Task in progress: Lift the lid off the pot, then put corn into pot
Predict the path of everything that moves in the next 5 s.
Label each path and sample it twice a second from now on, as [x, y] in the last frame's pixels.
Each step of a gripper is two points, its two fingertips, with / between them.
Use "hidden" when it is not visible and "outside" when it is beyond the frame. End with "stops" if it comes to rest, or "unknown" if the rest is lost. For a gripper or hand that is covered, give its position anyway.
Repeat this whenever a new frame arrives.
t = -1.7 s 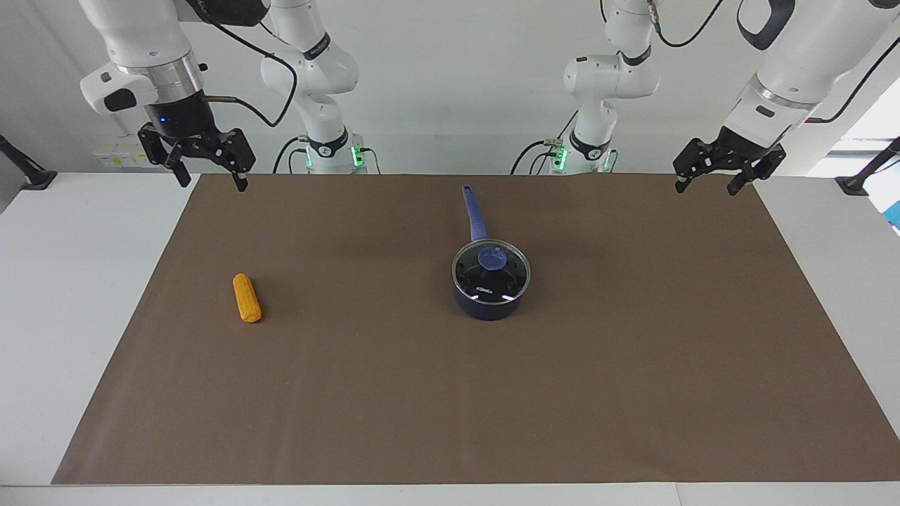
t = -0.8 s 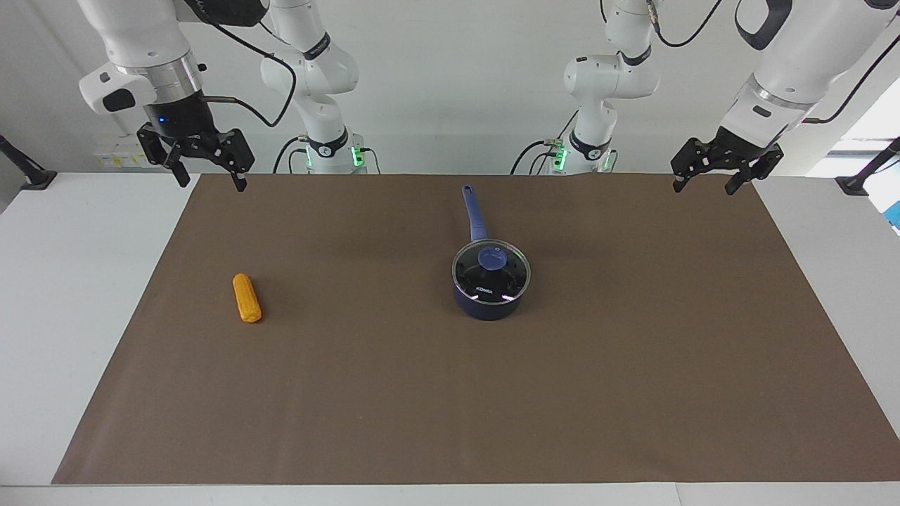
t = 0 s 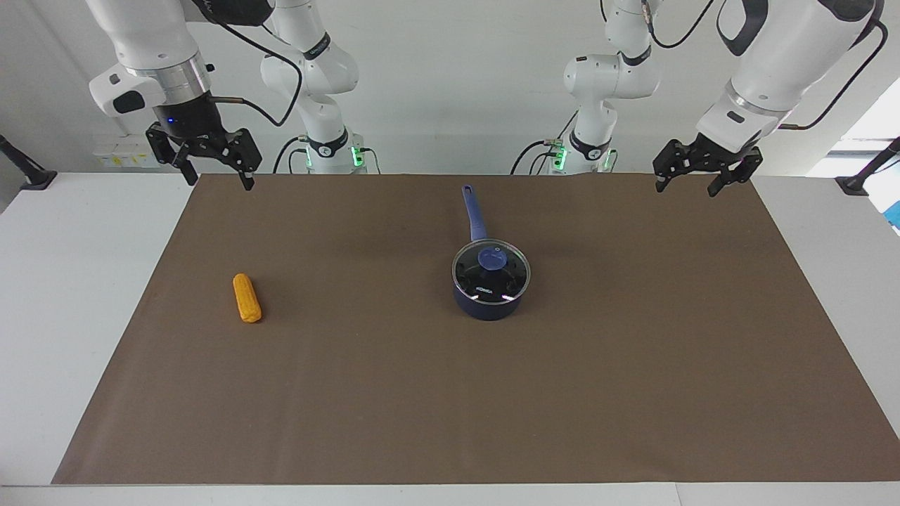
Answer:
glass lid with blue knob: [491, 271] [491, 271] [491, 271] [491, 271] [491, 271] [491, 271] [492, 270] [502, 268] [542, 271] [608, 279] [648, 277]
yellow corn cob: [246, 298] [246, 298] [246, 298] [246, 298] [246, 298] [246, 298] [246, 298] [246, 298] [242, 297] [228, 273] [255, 233]
robot's left gripper: [662, 188]/[710, 192] [611, 206]/[657, 210] [554, 231]/[598, 232] [502, 255]/[543, 254] [477, 261]/[517, 258] [474, 263]/[514, 261] [480, 267]/[506, 264] [488, 262]/[507, 260] [531, 268]/[550, 264] [598, 277]/[618, 274] [642, 277]/[661, 274]
robot's right gripper: [195, 182]/[248, 187] [204, 178]/[255, 184] [203, 174]/[254, 179] [197, 174]/[246, 177] [206, 239]/[253, 230] [216, 286]/[257, 271] [224, 308]/[262, 290] [227, 309]/[262, 291] [238, 308]/[253, 301] [225, 279]/[241, 274] [240, 225]/[259, 222]

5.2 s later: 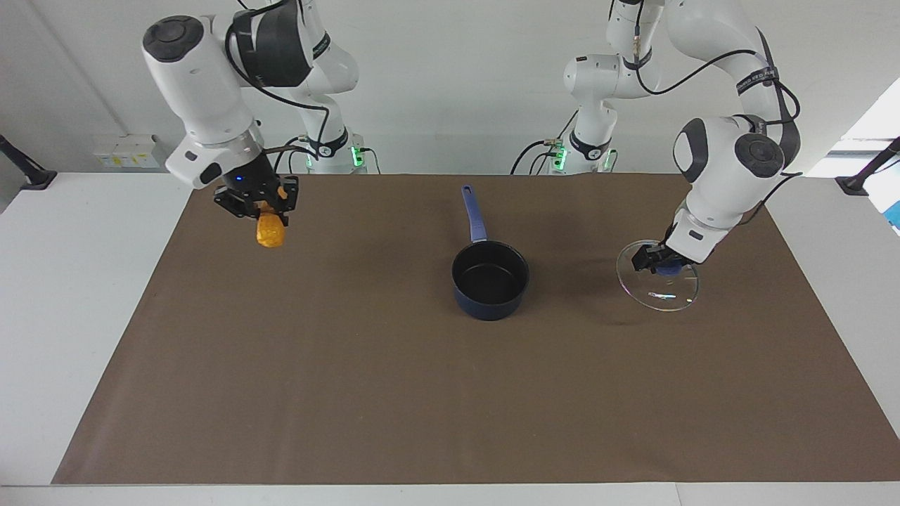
glass lid with blue knob: [658, 275] [661, 283] [654, 285] [654, 292] stops
yellow corn cob: [270, 222] [359, 241] [422, 260] [472, 268] [488, 275] [492, 280] stops
robot's left gripper: [649, 274]/[667, 272] [653, 281]/[670, 279] [650, 280]/[684, 277] [650, 282]/[686, 279] [655, 284]/[693, 282] [656, 267]/[699, 266] [677, 222]/[723, 223] [689, 194]/[738, 197] [694, 190]/[744, 192] stops
robot's right gripper: [264, 225]/[283, 223] [353, 239]/[371, 239] [419, 262]/[436, 262] [472, 269]/[487, 268] [480, 277]/[495, 276] [481, 284]/[496, 283] [482, 284]/[498, 283] [468, 282]/[506, 280] [408, 269]/[452, 272] [320, 224]/[368, 229] [266, 171]/[315, 179]

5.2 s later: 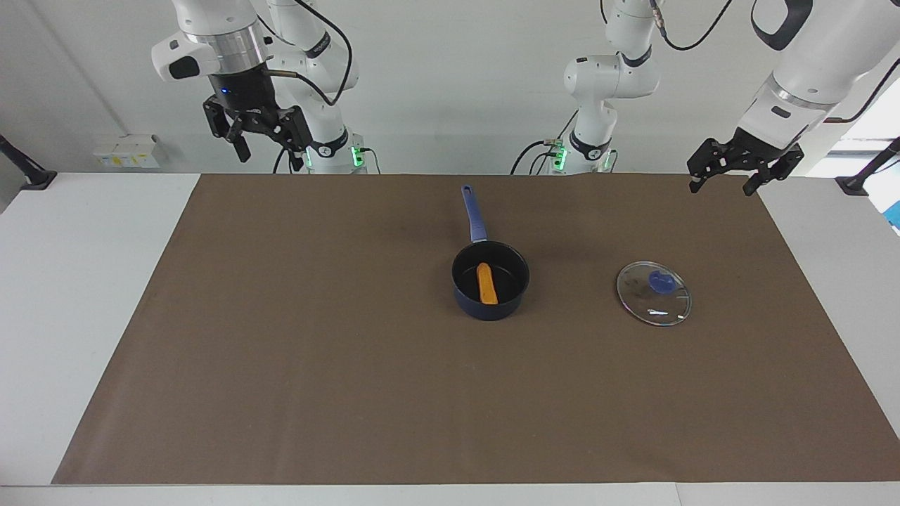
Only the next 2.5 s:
robot's right gripper: [246, 158]/[295, 167] [196, 153]/[247, 158] [201, 158]/[251, 164] [222, 154]/[272, 157] stops

